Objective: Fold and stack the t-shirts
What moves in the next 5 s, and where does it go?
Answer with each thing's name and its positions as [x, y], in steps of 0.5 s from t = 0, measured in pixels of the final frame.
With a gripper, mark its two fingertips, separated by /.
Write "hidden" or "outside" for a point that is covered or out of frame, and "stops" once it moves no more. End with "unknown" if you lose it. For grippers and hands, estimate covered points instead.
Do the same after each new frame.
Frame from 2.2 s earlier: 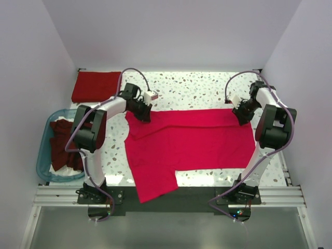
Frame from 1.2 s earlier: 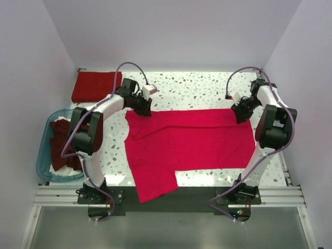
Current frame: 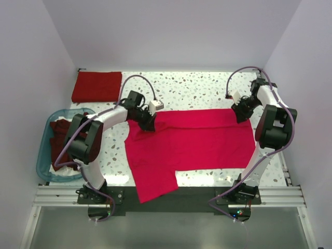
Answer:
robot's left gripper: [155, 131]/[155, 131] [162, 142]/[163, 144] [138, 121]/[141, 123] [138, 128]/[141, 129] [139, 128]/[142, 129] [140, 127]/[143, 128] [140, 124]/[140, 124] [140, 135]/[140, 135] [143, 148]/[143, 150] [143, 123]/[145, 125] [135, 121]/[136, 122]
robot's right gripper: [238, 123]/[239, 121] [237, 123]/[239, 121] [205, 111]/[208, 107] [163, 116]/[165, 112] [153, 122]/[154, 116] [156, 123]/[156, 122] [158, 125]/[158, 125] [162, 130]/[162, 129] [176, 147]/[175, 144] [198, 119]/[199, 116] [223, 116]/[225, 114]

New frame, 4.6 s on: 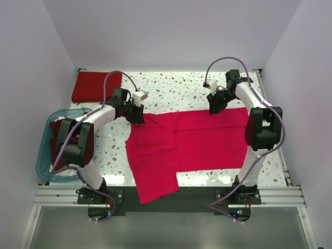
bright red t-shirt: [188, 147] [181, 142] [177, 132] [176, 130] [176, 130] [176, 130] [176, 130] [176, 130] [176, 130] [178, 128] [180, 123]
robot's left gripper: [142, 121]/[144, 122] [132, 116]/[133, 117] [131, 103]/[134, 104] [120, 75]/[133, 84] [123, 122]/[127, 138] [122, 146]/[123, 161] [124, 147]/[125, 161] [129, 160]/[127, 173] [129, 166]/[129, 166] [131, 155]/[131, 155] [130, 125]/[130, 125]
robot's right gripper: [209, 114]/[211, 112] [225, 116]/[227, 114] [226, 103]/[229, 101] [224, 87]/[238, 76] [228, 135]/[236, 119] [235, 163]/[238, 155] [235, 160]/[237, 155] [236, 156]/[236, 156] [236, 153]/[236, 153] [239, 152]/[239, 152] [240, 135]/[240, 135]

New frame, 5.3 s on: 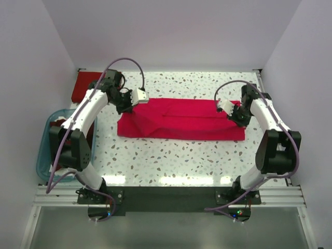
robot's left gripper: [132, 112]/[132, 112] [136, 102]/[136, 102] [135, 100]/[135, 100] [136, 99]/[136, 99] [136, 99]/[136, 99] [131, 92]/[134, 97] [124, 105]/[128, 108] [126, 123]/[129, 125] [129, 133]/[131, 136] [130, 111]/[135, 113] [129, 127]/[133, 128]
robot's right gripper: [239, 126]/[239, 126] [236, 120]/[236, 120] [238, 117]/[238, 117] [237, 117]/[237, 117] [237, 116]/[237, 116] [237, 111]/[240, 106] [235, 120]/[237, 118] [234, 131]/[236, 129] [240, 136]/[242, 135] [192, 115]/[194, 111] [150, 128]/[151, 123]

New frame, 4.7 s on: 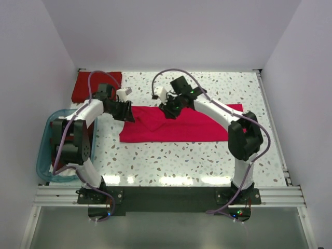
robot's left gripper: [130, 121]/[135, 121] [128, 129]/[133, 129] [128, 131]/[132, 132] [128, 132]/[132, 132] [128, 131]/[132, 132] [128, 131]/[132, 132] [128, 131]/[132, 132] [128, 131]/[132, 132] [128, 131]/[130, 132] [128, 131]/[130, 132] [125, 124]/[129, 125]
robot's right gripper: [166, 118]/[167, 114] [146, 131]/[147, 126] [149, 132]/[150, 127] [150, 128]/[150, 126] [151, 130]/[151, 126] [152, 131]/[152, 127] [151, 133]/[152, 128] [152, 130]/[152, 128] [154, 128]/[154, 127] [160, 123]/[160, 122] [163, 124]/[163, 117]

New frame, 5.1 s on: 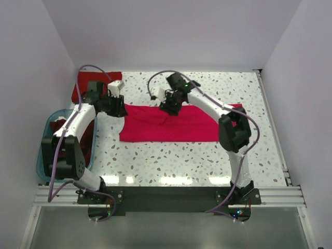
bright red t-shirt: [185, 123] [185, 123] [185, 123] [185, 123] [185, 122] [186, 121] [185, 118] [185, 115] [183, 113] [182, 117] [185, 125]
robot's left gripper: [124, 113]/[128, 115] [139, 126]/[143, 128] [122, 108]/[127, 108] [126, 108]/[130, 108] [126, 108]/[126, 108] [123, 109]/[126, 108] [142, 108]/[146, 110] [146, 128]/[149, 129] [137, 96]/[142, 99] [134, 91]/[141, 95] [141, 103]/[146, 106]
robot's right gripper: [171, 114]/[173, 106] [218, 108]/[221, 105] [222, 114]/[224, 111] [225, 110]/[227, 107] [229, 108]/[230, 106] [231, 107]/[233, 105] [229, 108]/[232, 104] [235, 109]/[237, 106] [232, 119]/[234, 116] [226, 143]/[227, 142] [220, 150]/[220, 148]

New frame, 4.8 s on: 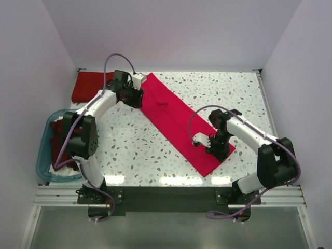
bright red t-shirt: [184, 125] [188, 127] [192, 129] [190, 130] [172, 133] [167, 133] [167, 133] [169, 126] [170, 122] stops
robot's left gripper: [136, 103]/[142, 106] [147, 98]/[152, 101] [164, 93]/[170, 98] [139, 81]/[149, 86] [132, 97]/[142, 101] [141, 105]/[149, 108] [149, 113]/[154, 114] [152, 103]/[156, 104] [150, 97]/[158, 99] [139, 60]/[153, 71] [147, 131]/[148, 149]
robot's right gripper: [220, 161]/[220, 159] [221, 138]/[221, 136] [218, 146]/[218, 144] [205, 159]/[205, 158] [167, 167]/[167, 165] [171, 122]/[173, 119] [179, 109]/[180, 108] [180, 98]/[181, 97] [179, 95]/[185, 90] [180, 73]/[192, 58] [194, 146]/[194, 127]

